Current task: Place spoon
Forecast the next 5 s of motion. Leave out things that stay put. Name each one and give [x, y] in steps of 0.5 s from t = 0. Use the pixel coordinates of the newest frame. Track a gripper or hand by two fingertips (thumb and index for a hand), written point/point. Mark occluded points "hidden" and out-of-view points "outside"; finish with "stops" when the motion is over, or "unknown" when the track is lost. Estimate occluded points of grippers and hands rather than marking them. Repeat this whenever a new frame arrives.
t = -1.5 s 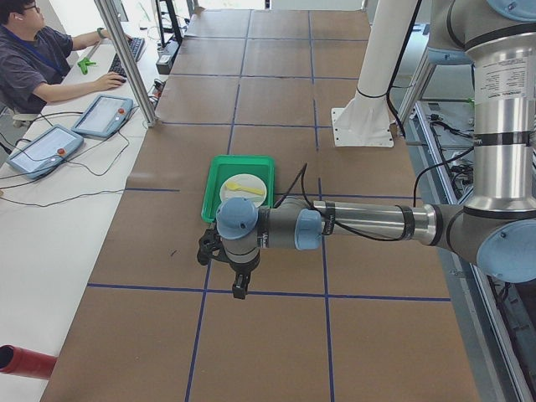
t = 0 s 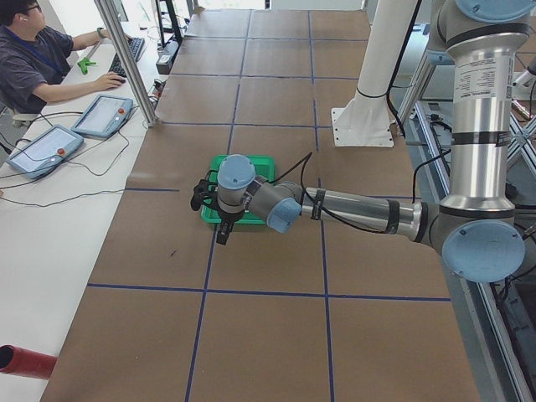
yellow plastic spoon: hidden [245, 188] [245, 188] [245, 188] [245, 188] [245, 188] [245, 188] [245, 185] [245, 176] [245, 167] [245, 164]
gripper: [220, 244]/[223, 240] [223, 212]/[225, 208] [228, 196]/[230, 193] [235, 195]/[236, 192] [240, 194]/[241, 190] [243, 192]/[244, 188] [244, 191]/[245, 188] [244, 188]/[245, 185] [245, 179]/[245, 176] [246, 170]/[246, 167] [244, 165]/[245, 163]

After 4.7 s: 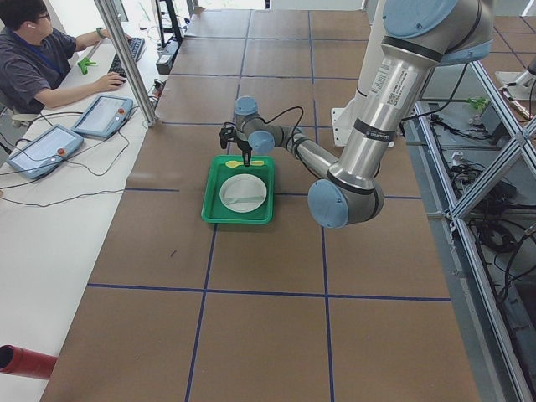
gripper: [246, 166]/[246, 163] [243, 165]/[244, 162] [240, 164]/[241, 161] [236, 164]/[238, 161] [224, 181]/[226, 178] [211, 199]/[214, 195] [220, 244]/[223, 240] [228, 290]/[231, 285] [230, 296]/[232, 292] [228, 297]/[231, 293] [224, 295]/[227, 291]
hand on the right: [125, 42]/[132, 39] [125, 42]/[132, 39] [124, 42]/[132, 39] [124, 42]/[131, 39] [119, 41]/[126, 40] [115, 41]/[121, 40] stops

